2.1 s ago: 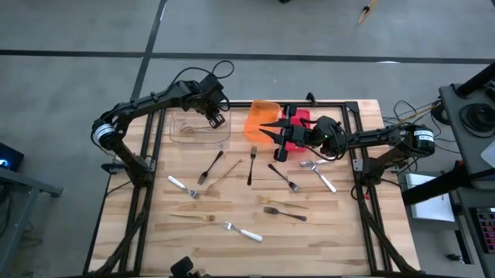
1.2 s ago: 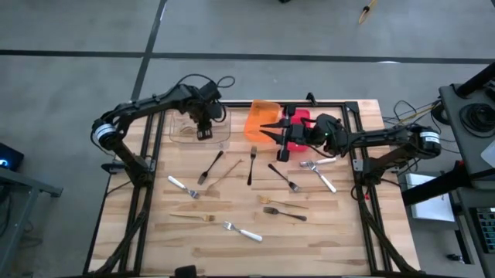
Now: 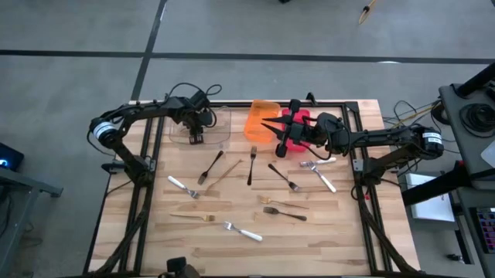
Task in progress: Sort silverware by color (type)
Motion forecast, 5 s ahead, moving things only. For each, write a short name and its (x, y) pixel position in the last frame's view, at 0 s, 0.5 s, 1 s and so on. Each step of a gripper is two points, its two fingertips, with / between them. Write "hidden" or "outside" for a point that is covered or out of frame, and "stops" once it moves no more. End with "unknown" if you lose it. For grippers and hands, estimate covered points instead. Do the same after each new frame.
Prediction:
robot's left gripper: (201, 128)/(201, 131) (201, 126)/(202, 129) (204, 122)/(204, 125) (207, 120)/(207, 123) (206, 125)/(207, 128) (206, 127)/(206, 128) (206, 128)/(206, 129) (209, 133)/(209, 133) (206, 133)/(206, 133) (204, 130)/(204, 130) (204, 127)/(204, 128)

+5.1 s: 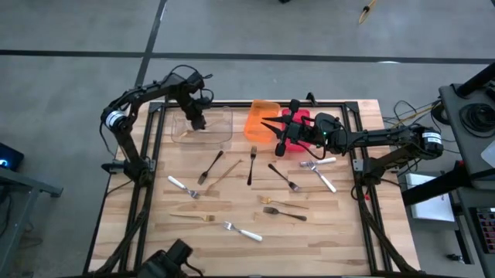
gold fork: (199, 129) (202, 131) (208, 136) stops
white-handled fork: (322, 177) (322, 177) (322, 177) (322, 177) (322, 177) (322, 177) (322, 177) (322, 177) (322, 177) (315, 176) (306, 175)
robot's left gripper: (204, 129)/(204, 129) (202, 129)/(203, 130) (203, 129)/(203, 130) (207, 127)/(207, 127) (227, 125)/(227, 125) (223, 123)/(223, 123) (223, 119)/(223, 119) (223, 118)/(223, 118) stops
robot's right gripper: (261, 121)/(262, 119) (261, 121)/(262, 119) (261, 121)/(262, 119) (261, 121)/(262, 118) (263, 143)/(264, 141) (303, 164)/(304, 163) (322, 173)/(322, 173) (321, 178)/(325, 176) (318, 178)/(323, 175) (320, 178)/(320, 177) (302, 174)/(303, 174)

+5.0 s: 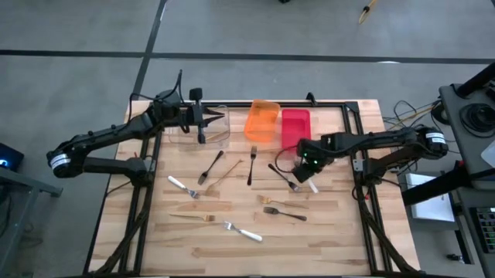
white-handled fork: (306, 175) (286, 140) (287, 121) (290, 120) (291, 124) (291, 128) (292, 127) (292, 126) (293, 129) stops
robot's left gripper: (224, 115)/(224, 115) (222, 108)/(222, 108) stops
robot's right gripper: (302, 174)/(303, 174) (277, 132)/(278, 132) (288, 115)/(288, 115) (290, 121)/(291, 121) (288, 124)/(289, 124) (290, 125)/(291, 125) (291, 124)/(292, 124) (291, 124)/(292, 124) (292, 128)/(293, 128) stops

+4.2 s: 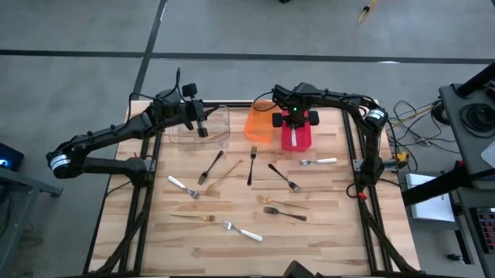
robot's right gripper: (292, 129)/(293, 129) (291, 130)/(292, 130) (290, 130)/(291, 130) (291, 131)/(292, 131) (291, 132)/(291, 132) (289, 132)/(290, 132) (288, 131)/(289, 131) (286, 134)/(287, 134) (286, 134)/(289, 134) (285, 128)/(289, 128) (284, 121)/(287, 120)

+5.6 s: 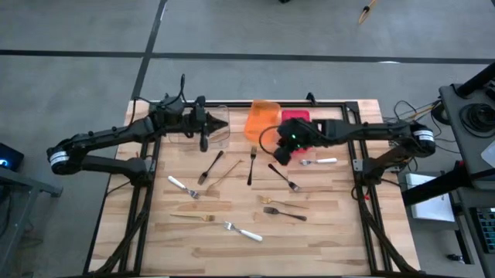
black fork: (285, 178) (285, 178) (285, 178) (285, 178) (285, 178) (285, 178) (285, 178) (283, 178) (280, 173) (276, 164) (271, 154)
robot's left gripper: (228, 125)/(228, 125) (238, 138)/(238, 138) (264, 150)/(264, 150) (282, 168)/(282, 168) (283, 175)/(283, 175) (289, 175)/(288, 181) (286, 173)/(284, 181) (284, 178)/(283, 182) (283, 179)/(283, 179) (282, 176)/(282, 176) (273, 156)/(273, 156)
robot's right gripper: (277, 144)/(278, 143) (280, 150)/(280, 148) (287, 154)/(287, 152) (297, 159)/(297, 157) stops

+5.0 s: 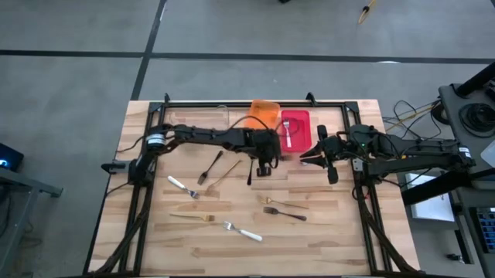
black fork: (271, 154) (265, 133) (259, 111) (260, 112) (261, 114) (263, 119) (262, 119) stops
robot's left gripper: (273, 156)/(273, 156) (266, 127)/(266, 127) (261, 110)/(261, 110) (260, 109)/(260, 109) (261, 111)/(261, 111) (264, 117)/(264, 117) (264, 116)/(264, 116) (262, 113)/(262, 113) (260, 116)/(260, 116) stops

